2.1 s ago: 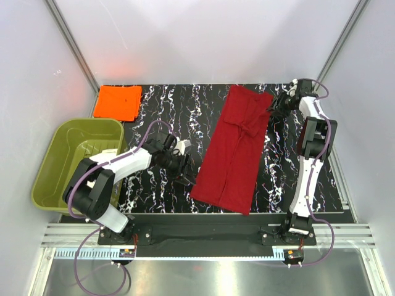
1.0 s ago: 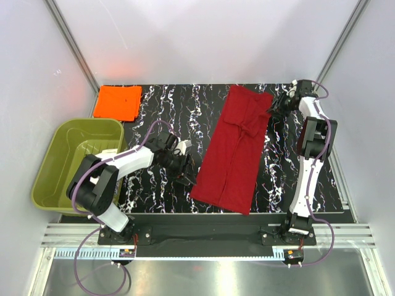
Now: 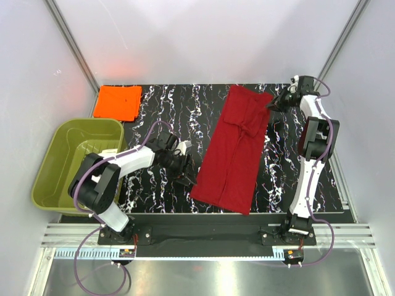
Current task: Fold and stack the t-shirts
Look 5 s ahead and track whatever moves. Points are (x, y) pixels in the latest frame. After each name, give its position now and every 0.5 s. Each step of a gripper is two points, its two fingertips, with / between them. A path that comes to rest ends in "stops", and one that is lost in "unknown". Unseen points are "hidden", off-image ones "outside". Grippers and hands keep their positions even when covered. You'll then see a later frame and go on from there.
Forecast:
left gripper: (196, 184)/(188, 186) (197, 184)/(188, 186) (207, 151)/(195, 154) (213, 123)/(201, 127) (217, 103)/(206, 108) (218, 104)/(207, 109) (216, 108)/(204, 113) (213, 112)/(201, 116) (204, 112)/(192, 117) (196, 117)/(185, 122) (194, 125)/(183, 129)
right gripper: (266, 106)/(268, 108) (245, 96)/(247, 97) (236, 96)/(238, 99) (237, 96)/(243, 103) (241, 100)/(249, 110) (244, 119)/(251, 128) (239, 116)/(247, 122) (234, 111)/(243, 115) (221, 119)/(231, 123) (221, 108)/(232, 112) (216, 111)/(222, 113)

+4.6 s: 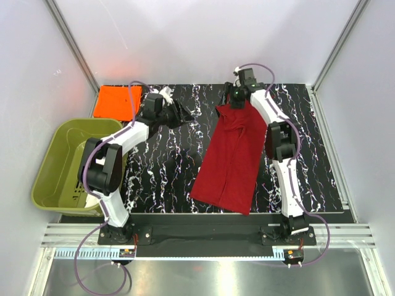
left gripper: (194, 119)/(183, 124) (194, 128)/(183, 131) (194, 127)/(184, 131) (194, 126)/(184, 131) (196, 124)/(185, 128) (198, 124)/(187, 128) (205, 126)/(193, 131) (232, 119)/(221, 122) (236, 117)/(229, 120) (237, 116)/(231, 119) (238, 116)/(232, 119)
right gripper: (222, 105)/(232, 108) (214, 113)/(219, 115) (216, 113)/(219, 115) (218, 113)/(220, 115) (227, 106)/(230, 107) (231, 104)/(235, 105) (247, 96)/(252, 98) (249, 98)/(255, 100) (247, 107)/(254, 109) (249, 108)/(254, 110) (251, 104)/(254, 106)

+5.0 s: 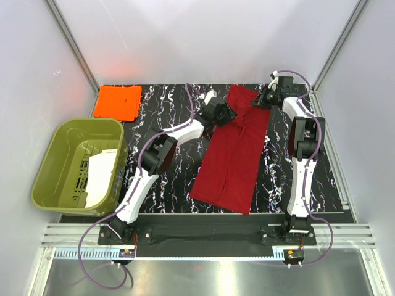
left gripper: (238, 116)/(232, 119) (237, 117)/(232, 120) (235, 119)/(232, 121) (237, 122)/(234, 124) (246, 127)/(243, 128) (251, 127)/(248, 128) (253, 126)/(247, 129) (223, 108)/(215, 112) (209, 130)/(200, 132) (196, 149)/(185, 149) (186, 158)/(175, 157)
right gripper: (251, 104)/(254, 105) (251, 103)/(254, 104) (251, 102)/(254, 103) (251, 96)/(255, 98) (253, 98)/(258, 99) (256, 99)/(263, 101) (258, 99)/(268, 104) (261, 110)/(270, 114) (255, 114)/(263, 120) (248, 112)/(257, 118) (240, 105)/(252, 111)

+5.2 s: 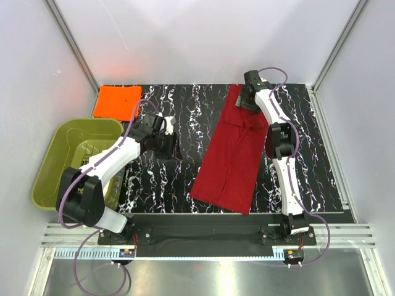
dark red t-shirt: (234, 152) (224, 151) (223, 151) (222, 151) (222, 151) (222, 151) (222, 151) (218, 151) stops
left gripper: (182, 160)/(171, 158) (180, 166)/(169, 165) (189, 185)/(179, 186) (197, 203)/(189, 208) (199, 203)/(190, 208) (200, 203)/(191, 208) (196, 206)/(192, 208) (186, 201)/(183, 203) (186, 201)/(183, 202) (187, 201)/(184, 202) (190, 204)/(186, 206)
right gripper: (237, 106)/(249, 111) (212, 109)/(223, 110) (228, 138)/(239, 143) (245, 167)/(254, 175) (247, 182)/(257, 191) (249, 197)/(259, 205) (250, 199)/(259, 208) (250, 198)/(258, 207) (246, 201)/(254, 208) (243, 203)/(249, 209) (242, 207)/(245, 210)

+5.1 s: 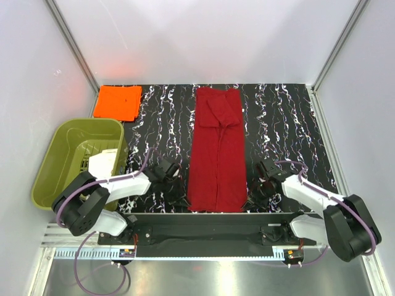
dark red t-shirt: (218, 152) (218, 143) (218, 130) (219, 129) (219, 127) stops
left gripper: (191, 205)/(187, 207) (195, 179)/(191, 180) (198, 144)/(195, 145) (198, 135)/(195, 135) (200, 130)/(196, 131) (198, 121)/(190, 126) (203, 117)/(190, 124) (204, 121)/(192, 125) (202, 124)/(192, 126) stops
right gripper: (242, 208)/(245, 210) (238, 181)/(241, 182) (239, 144)/(242, 144) (243, 137)/(246, 137) (244, 133)/(247, 134) (245, 124)/(252, 129) (245, 119)/(256, 126) (243, 123)/(254, 130) (243, 126)/(252, 133) (243, 125)/(251, 130) (244, 123)/(249, 126)

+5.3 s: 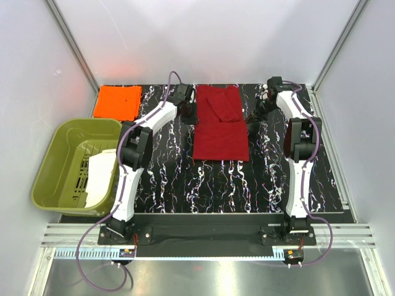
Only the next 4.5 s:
left gripper: (198, 123)/(196, 124) (195, 120)/(193, 120) (198, 117)/(188, 118) (205, 132)/(197, 132) (201, 155)/(194, 156) (200, 157)/(194, 158) (199, 157)/(192, 158) (196, 169)/(188, 170) (195, 170)/(186, 175) (197, 162)/(186, 172)
right gripper: (244, 121)/(248, 123) (243, 118)/(246, 120) (244, 121)/(250, 125) (227, 130)/(234, 131) (219, 155)/(227, 155) (234, 162)/(241, 162) (237, 157)/(244, 159) (239, 163)/(248, 168) (241, 166)/(251, 178) (240, 164)/(251, 177)

